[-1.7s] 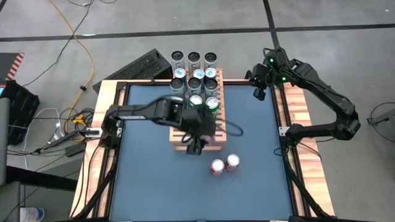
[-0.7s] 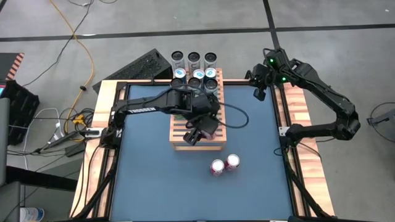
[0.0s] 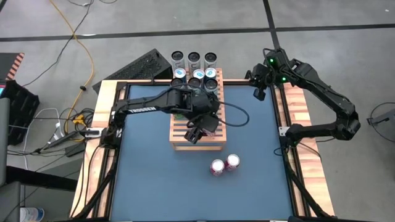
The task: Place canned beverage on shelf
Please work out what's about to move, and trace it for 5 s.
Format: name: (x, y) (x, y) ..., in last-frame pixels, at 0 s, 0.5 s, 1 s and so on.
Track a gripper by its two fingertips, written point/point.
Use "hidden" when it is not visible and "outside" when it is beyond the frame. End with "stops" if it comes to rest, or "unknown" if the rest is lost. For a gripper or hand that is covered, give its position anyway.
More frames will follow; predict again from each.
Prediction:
robot's left gripper: (215, 121)/(208, 135) (218, 122)/(212, 136) (222, 119)/(216, 134) (230, 108)/(227, 124) (211, 109)/(221, 125) (190, 120)/(201, 134) (204, 130)/(214, 143) (202, 135)/(206, 141) (202, 134)/(202, 134) (202, 133)/(202, 133) (202, 124)/(202, 124)

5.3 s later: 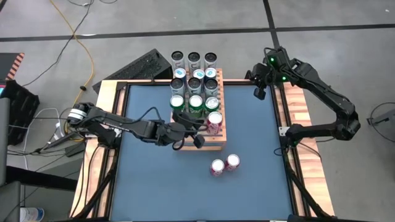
robot's left gripper: (205, 121)/(205, 121) (203, 126)/(203, 126) (216, 155)/(216, 162) (218, 166)/(219, 180) (221, 165)/(224, 178) (212, 159)/(216, 172) (207, 166)/(213, 178) (196, 175)/(203, 186) (204, 184)/(205, 196) stops
robot's right gripper: (248, 82)/(249, 80) (248, 82)/(249, 80) (248, 85)/(248, 82) (248, 85)/(249, 83) (248, 85)/(249, 83) (252, 109)/(252, 107) (253, 129)/(253, 127) (238, 148)/(238, 146) (231, 165)/(231, 163) (225, 168)/(226, 165) (221, 168)/(221, 165)

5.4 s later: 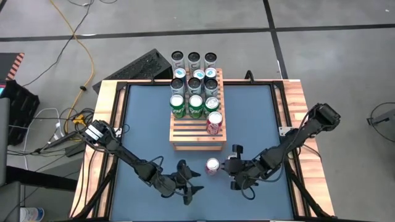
red soda can: (212, 166) (212, 166) (212, 166) (211, 166) (210, 166) (210, 168) (211, 173) (209, 169) (204, 151) (198, 132) (192, 125)
robot's left gripper: (202, 175)/(205, 186) (205, 164)/(207, 175) (208, 159)/(209, 173) (209, 158)/(211, 173) (210, 157)/(213, 171) (210, 158)/(213, 170) (211, 165)/(213, 177) (210, 166)/(211, 180) (194, 127)/(199, 142) (196, 118)/(200, 132) (196, 117)/(199, 131)
robot's right gripper: (222, 168)/(222, 165) (222, 165)/(223, 163) (223, 163)/(223, 161) (222, 164)/(222, 161) (218, 165)/(219, 162) (217, 165)/(218, 162) (219, 163)/(220, 160) (229, 151)/(229, 148) (252, 132)/(252, 129) stops

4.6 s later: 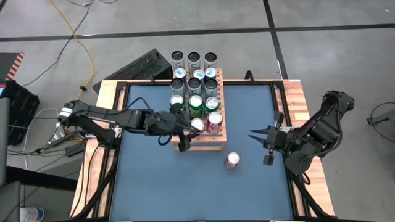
robot's left gripper: (197, 118)/(200, 132) (192, 115)/(195, 129) (188, 114)/(192, 126) (191, 115)/(195, 128) (192, 113)/(196, 125) (195, 116)/(199, 128) (195, 114)/(199, 129) (194, 107)/(199, 122) (188, 119)/(191, 135) (189, 133)/(191, 140) (194, 136)/(194, 136)

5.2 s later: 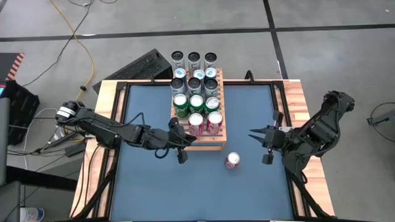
robot's left gripper: (197, 137)/(197, 138) (199, 133)/(199, 133) (200, 131)/(200, 131) (200, 139)/(200, 139) (197, 131)/(197, 131) (199, 130)/(199, 130) (201, 154)/(201, 155) (199, 163)/(197, 172) stops
robot's right gripper: (250, 133)/(251, 130) (250, 133)/(251, 130) (249, 132)/(250, 128) (240, 137)/(241, 134) (236, 141)/(237, 138) (235, 141)/(236, 138) (237, 153)/(237, 150) (236, 168)/(237, 153) (231, 167)/(234, 152) (232, 159)/(236, 145) (233, 162)/(236, 147)

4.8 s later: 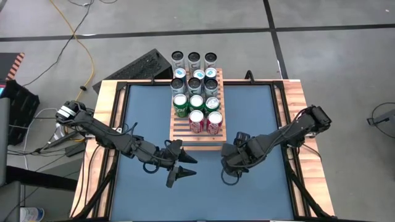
red soda can: hidden hidden hidden hidden hidden hidden (214, 168) (209, 167) (205, 166) (202, 164) (199, 161)
robot's left gripper: (198, 163)/(197, 173) (197, 162)/(196, 172) (196, 161)/(196, 171) (196, 161)/(196, 170) (196, 161)/(196, 170) (196, 160)/(196, 170) (199, 156)/(198, 167) (200, 153)/(199, 169) stops
robot's right gripper: (231, 162)/(235, 148) (232, 163)/(235, 148) (231, 163)/(234, 149) (231, 164)/(233, 151) (231, 163)/(232, 152) (230, 171)/(230, 159) (221, 171)/(220, 159) (216, 172)/(216, 159) (212, 169)/(212, 156) (209, 165)/(208, 152) (204, 164)/(203, 151)

